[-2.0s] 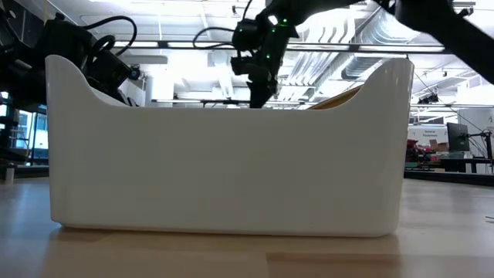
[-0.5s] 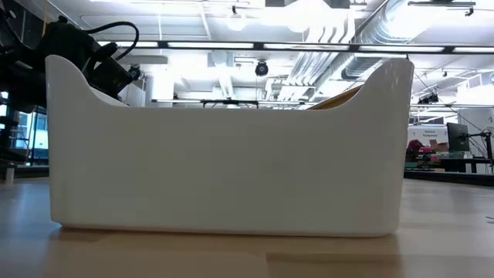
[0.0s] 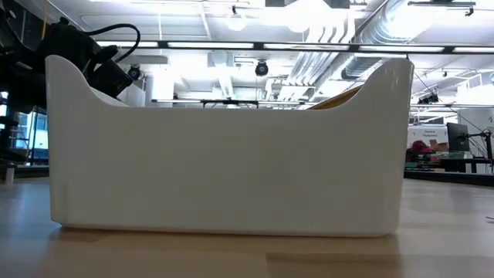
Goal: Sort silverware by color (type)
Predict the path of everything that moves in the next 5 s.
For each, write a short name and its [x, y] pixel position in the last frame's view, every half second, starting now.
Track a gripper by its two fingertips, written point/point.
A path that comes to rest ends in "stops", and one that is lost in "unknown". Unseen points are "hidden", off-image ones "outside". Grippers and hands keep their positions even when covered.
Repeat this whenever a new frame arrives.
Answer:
wooden fork: [492, 219] [492, 219] [490, 222] [467, 116] [386, 9] [344, 38] [302, 68] [294, 101] [295, 114] stops
robot's left gripper: [157, 122]/[157, 122] [157, 122]/[157, 122] [157, 122]/[157, 122] [157, 122]/[157, 122] [157, 122]/[157, 122] [157, 122]/[157, 122] [157, 122]/[157, 122] [157, 122]/[157, 122] [158, 123]/[158, 123] [159, 128]/[159, 129] [135, 140]/[138, 143]
robot's right gripper: outside outside outside outside [439, 17]/[438, 17] [338, 45]/[338, 45] [300, 71]/[300, 71] [290, 62]/[294, 75] [299, 20]/[299, 21] [332, 52]/[331, 52] [340, 39]/[340, 39]

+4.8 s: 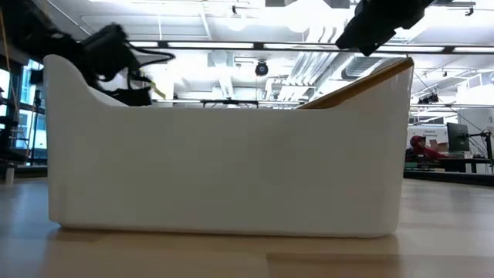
gray plastic knife: hidden hidden hidden hidden hidden [183, 46] [201, 33] [219, 25] [229, 28] [239, 32] [252, 66]
robot's left gripper: [149, 146]/[150, 147] [117, 139]/[122, 141] [108, 154]/[113, 155] [112, 163]/[114, 164] [136, 137]/[137, 137] [183, 79]/[183, 77] [206, 11]/[205, 9] [222, 10]/[222, 8] [239, 4]/[238, 2] [242, 24]/[241, 15] [199, 42]/[196, 36]
robot's right gripper: [338, 45]/[338, 45] [343, 40]/[343, 40] [342, 41]/[342, 41] [341, 41]/[341, 41] [335, 49]/[335, 49] [303, 51]/[303, 51] [246, 60]/[249, 70] [221, 37]/[225, 50] [222, 40]/[225, 50] [232, 59]/[232, 60] [281, 102]/[282, 103]

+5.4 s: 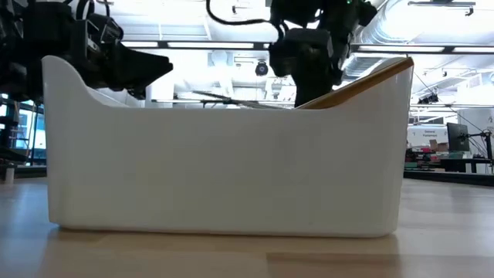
gray plastic knife: [252, 104] [265, 88] [275, 90] [278, 92] hidden hidden hidden hidden hidden hidden hidden
robot's left gripper: [174, 48]/[171, 43] [174, 49]/[171, 45] [147, 102]/[146, 102] [184, 130]/[184, 130] [195, 128]/[195, 128] [196, 128]/[196, 128] [187, 136]/[187, 136] [174, 123]/[174, 123] [175, 124]/[175, 124] [164, 110]/[164, 110] [150, 88]/[150, 88]
robot's right gripper: [300, 129]/[301, 131] [314, 103]/[315, 104] [350, 105]/[349, 106] [350, 105]/[349, 106] [349, 110]/[349, 111] [349, 131]/[350, 132] [347, 123]/[348, 127] [369, 148]/[369, 148] [314, 164]/[314, 164] [321, 146]/[321, 146] [345, 115]/[345, 115]

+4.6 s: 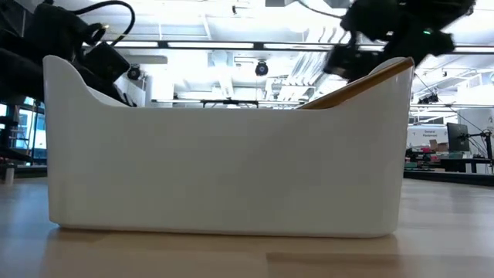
robot's left gripper: [160, 107]/[160, 107] [150, 88]/[150, 88] [148, 85]/[148, 85] [139, 70]/[139, 70] [129, 51]/[129, 51] stops
robot's right gripper: [324, 143]/[324, 143] [349, 114]/[349, 114] [361, 105]/[361, 105] [362, 86]/[362, 86] [362, 83]/[362, 83] [371, 67]/[371, 67] [376, 62]/[376, 62] [372, 71]/[372, 71] [372, 91]/[372, 91] stops

